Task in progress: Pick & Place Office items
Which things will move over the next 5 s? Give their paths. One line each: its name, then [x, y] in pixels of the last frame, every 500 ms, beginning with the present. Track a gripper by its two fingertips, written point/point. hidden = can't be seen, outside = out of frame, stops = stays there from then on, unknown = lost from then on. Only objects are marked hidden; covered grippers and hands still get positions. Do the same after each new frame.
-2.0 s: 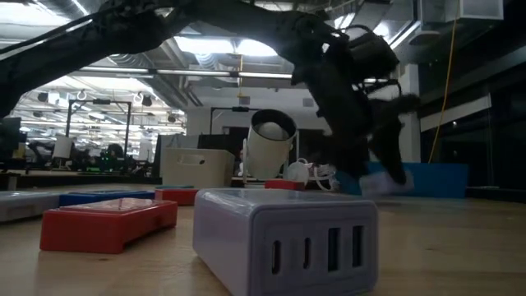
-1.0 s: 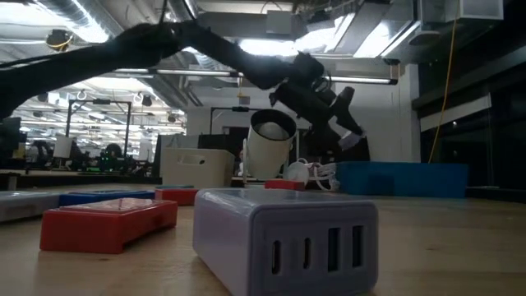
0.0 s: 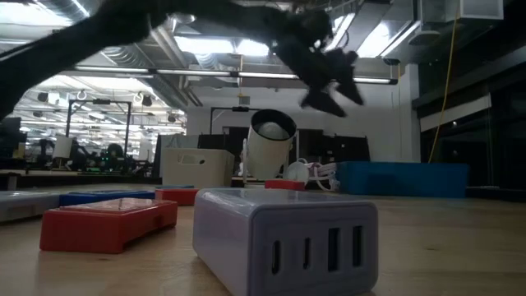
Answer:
red charger: [284, 186] [284, 186] [284, 186] [284, 186] [303, 180] [326, 172] [372, 118] [358, 124] [362, 140] hidden hidden
robot's left gripper: [346, 116]/[363, 105] [272, 117]/[298, 111] [265, 166]/[297, 162] [268, 174]/[300, 171] [271, 201]/[306, 199] [290, 200]/[312, 197] [370, 126]/[386, 111] [355, 124]/[364, 110] [370, 134]/[377, 119] [368, 132]/[381, 108] [359, 55]/[370, 34]

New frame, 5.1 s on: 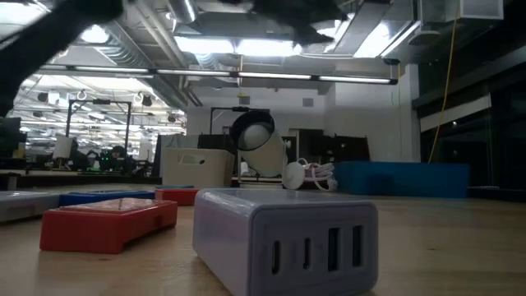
cream USB charger: hidden hidden hidden hidden hidden hidden hidden [517, 204] [462, 175] [394, 139] [354, 120]
robot's left gripper: [338, 40]/[351, 20] outside outside outside outside outside outside outside outside outside outside
robot's right gripper: outside outside outside outside outside outside outside outside outside [385, 160]/[388, 161] [359, 136]/[362, 137]

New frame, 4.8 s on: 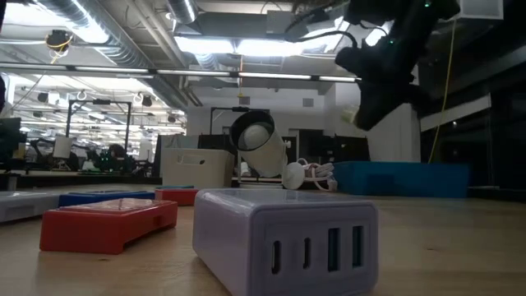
cream USB charger: [353, 117] [357, 130] hidden hidden hidden hidden hidden hidden hidden hidden hidden
robot's left gripper: outside outside outside outside outside outside [249, 1]/outside [248, 3]/outside outside outside outside
robot's right gripper: [360, 134]/[363, 136] [360, 143]/[363, 144] [351, 152]/[362, 156] [355, 145]/[372, 154] [450, 138]/[468, 141] outside [520, 134]/outside outside outside outside outside

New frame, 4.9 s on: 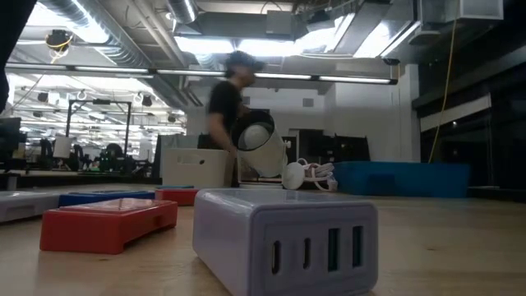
small white charger: hidden hidden hidden hidden [404, 127] [378, 129] [374, 144] hidden hidden hidden hidden
robot's left gripper: outside outside outside outside outside [279, 0]/outside outside [223, 28]/[239, 20] [221, 82]/[238, 76] [211, 140]/[225, 126] [201, 143]/[217, 121]
robot's right gripper: outside outside outside outside [430, 132]/[423, 139] [346, 131]/[352, 135] [361, 147]/[368, 150] [359, 157]/[376, 163] [332, 98]/[346, 108] [331, 67]/[343, 77] [326, 63]/[337, 74]

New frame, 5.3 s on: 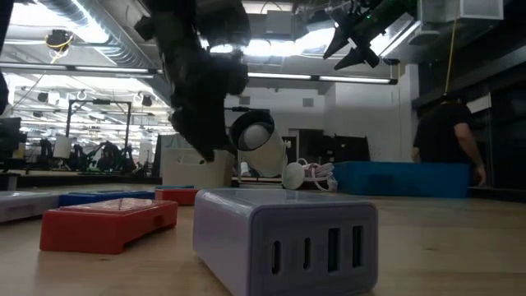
dark teal box: hidden hidden hidden [225, 188] [215, 171] [204, 153] [198, 142] hidden hidden hidden hidden
robot's left gripper: [211, 162]/[221, 150] [220, 199]/[227, 198] [212, 204]/[220, 205] [225, 196]/[233, 194] [244, 114]/[253, 108] [201, 109]/[209, 105] [199, 161]/[209, 158] [210, 119]/[223, 108] [202, 100]/[213, 83] [205, 165]/[232, 150] [178, 176]/[201, 171]

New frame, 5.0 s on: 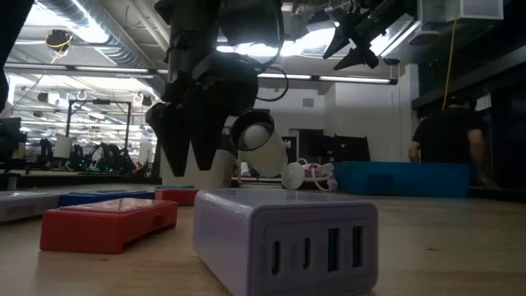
small red box: [178, 197] [179, 197] [181, 197] [201, 153] [218, 102] [200, 131] hidden hidden hidden hidden hidden
robot's left gripper: [178, 176]/[201, 171] [175, 197]/[197, 196] [171, 211]/[182, 213] [219, 157]/[232, 151] [205, 96]/[216, 92] [201, 143]/[210, 142] [203, 148]/[220, 145] [175, 124]/[206, 122] [170, 159]/[209, 162] [172, 183]/[211, 188] [165, 193]/[202, 200]

